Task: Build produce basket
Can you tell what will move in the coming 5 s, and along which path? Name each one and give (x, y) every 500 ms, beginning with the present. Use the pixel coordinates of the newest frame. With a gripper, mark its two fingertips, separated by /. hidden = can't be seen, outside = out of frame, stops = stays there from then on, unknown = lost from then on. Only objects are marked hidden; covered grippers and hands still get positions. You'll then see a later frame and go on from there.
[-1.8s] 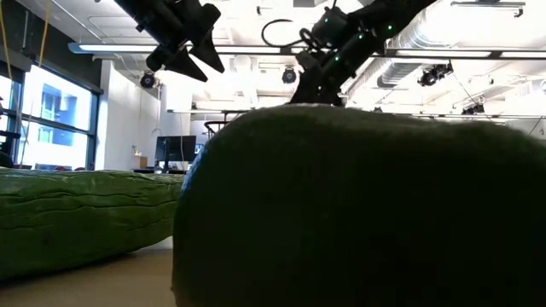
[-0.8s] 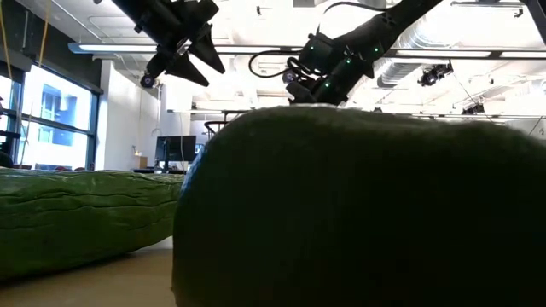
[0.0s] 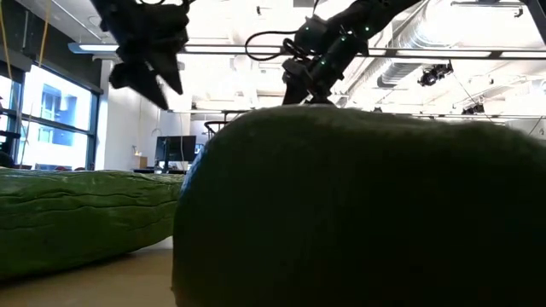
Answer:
yellow produce piece: hidden hidden hidden hidden hidden hidden hidden hidden hidden (28, 151) (67, 123)
robot's left gripper: (168, 109)/(181, 97) (101, 117)/(121, 106) (34, 112)/(58, 103) (6, 107)/(44, 102) outside/(24, 123) outside/(18, 151) outside/(13, 170) outside/(6, 193) outside outside/(10, 180) (64, 127)/(84, 123)
robot's right gripper: (281, 116)/(294, 127) (279, 103)/(295, 113) (274, 96)/(292, 108) (273, 92)/(291, 105) (284, 98)/(297, 108) (289, 101)/(301, 110) (291, 101)/(302, 110) (294, 103)/(304, 111) (296, 104)/(306, 112) (299, 90)/(312, 101) (296, 78)/(312, 94)

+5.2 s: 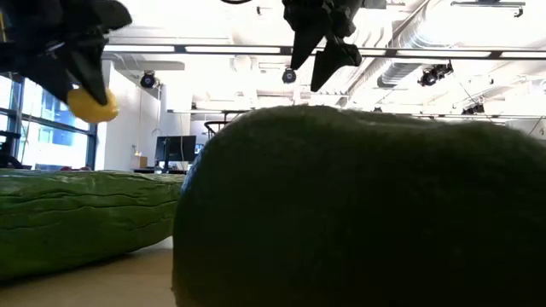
yellow produce piece: (92, 104) (146, 88) (197, 72) (228, 62) (246, 69) (258, 81) hidden hidden hidden hidden hidden
robot's left gripper: (87, 112)/(104, 106) (139, 90)/(151, 84) (197, 81)/(207, 74) (225, 65)/(233, 56) (244, 73)/(252, 65) (261, 105)/(269, 98) (266, 130)/(276, 124) (262, 113)/(274, 105) (231, 71)/(243, 59) (190, 68)/(201, 53) (176, 63)/(182, 44)
robot's right gripper: (295, 71)/(312, 89) (293, 69)/(314, 86) (299, 68)/(320, 79) (308, 82)/(326, 88) (306, 83)/(324, 88) (309, 85)/(328, 91) (309, 85)/(328, 91) (307, 84)/(326, 92) (297, 71)/(314, 84) (289, 31)/(305, 58) outside

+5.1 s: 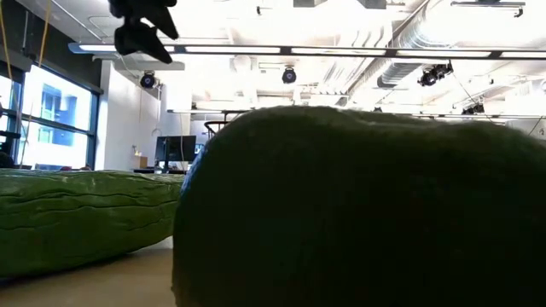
large dark green vegetable: (371, 213) (371, 213) (371, 213) (371, 213) (371, 213) (381, 209) (393, 205) (398, 203) stops
yellow lemon: hidden hidden hidden hidden hidden hidden hidden (259, 174) (243, 80) (259, 44) (281, 69)
robot's left gripper: (171, 62)/(177, 41) (160, 57)/(163, 35) (159, 58)/(164, 35) (159, 58)/(164, 36) (151, 75)/(157, 55) (150, 76)/(156, 56) (150, 76)/(154, 56) (150, 75)/(154, 56) (152, 75)/(154, 56) (151, 74)/(153, 54) (156, 71)/(159, 50)
robot's right gripper: outside outside outside/(315, 27) (285, 20)/(295, 110) (256, 86)/(277, 147) (267, 185)/(286, 213) (303, 215)/(317, 227) (263, 198)/(281, 211) (207, 74)/(231, 102) (238, 31)/(254, 48) (266, 71)/(277, 76)

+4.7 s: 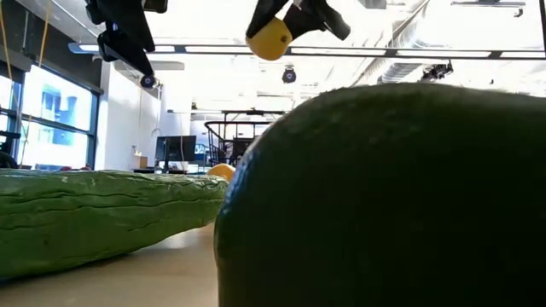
yellow lemon: (269, 38) (289, 89) hidden hidden hidden hidden hidden hidden hidden hidden hidden
robot's left gripper: (152, 74)/(153, 54) (169, 63)/(177, 38) (192, 68)/(205, 45) (194, 94)/(208, 76) (196, 99)/(209, 83) (199, 94)/(195, 80) (214, 77)/(189, 72) (218, 105)/(183, 105) (234, 146)/(200, 150) (240, 173)/(202, 185) (259, 162)/(222, 177)
robot's right gripper: (253, 38)/(266, 50) (278, 91)/(287, 96) (291, 120)/(299, 124) (289, 145)/(297, 149) (291, 155)/(303, 159) (292, 130)/(309, 138) (283, 102)/(305, 113) (302, 96)/(327, 104) (307, 91)/(331, 98) stops

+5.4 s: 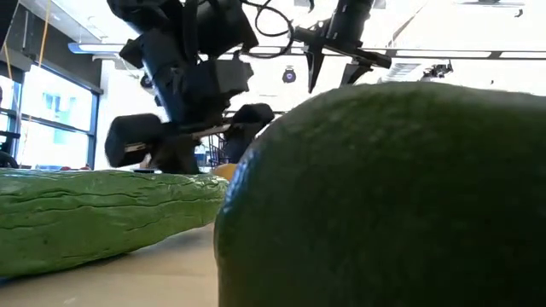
round orange fruit: (229, 184) (231, 175) (253, 112) (270, 77) (277, 90) hidden hidden hidden hidden hidden hidden
robot's left gripper: (253, 193)/(218, 209) (248, 186)/(224, 196) (257, 129)/(246, 134) (280, 70)/(287, 63) (278, 95)/(288, 87) (281, 126)/(292, 120) (281, 128)/(294, 116) (284, 125)/(296, 114) (281, 81)/(289, 65) (231, 77)/(235, 59) (197, 66)/(195, 48)
robot's right gripper: (311, 93)/(335, 100) (312, 93)/(336, 99) (320, 70)/(341, 78) (328, 56)/(346, 65) (328, 58)/(346, 65) (329, 58)/(346, 65) (331, 59)/(349, 67) (331, 59)/(349, 67) (328, 51)/(345, 63) (313, 19)/(329, 40) (293, 55)/(316, 75)

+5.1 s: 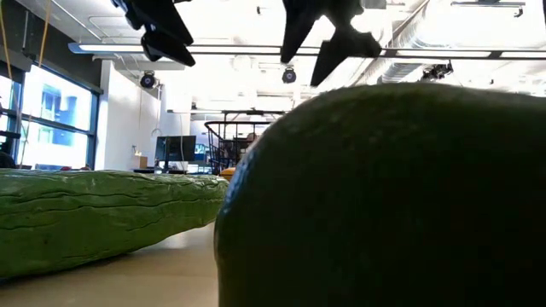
small orange carrot piece: hidden hidden hidden hidden hidden hidden hidden (270, 94) (280, 104) hidden hidden
robot's left gripper: (195, 64)/(193, 47) (192, 65)/(190, 47) (191, 67)/(189, 50) (167, 81)/(168, 72) (148, 91)/(147, 86) (149, 91)/(146, 87) (148, 91)/(146, 87) (150, 91)/(148, 86) (155, 88)/(157, 82) (162, 85)/(166, 78) (162, 85)/(166, 79)
robot's right gripper: (287, 64)/(311, 84) (270, 120)/(299, 133) (254, 154)/(284, 164) (256, 173)/(286, 180) (261, 199)/(293, 203) (269, 205)/(291, 208) (261, 159)/(280, 166) (259, 91)/(273, 101) (269, 100)/(279, 106) (281, 130)/(290, 134) (277, 151)/(289, 155)

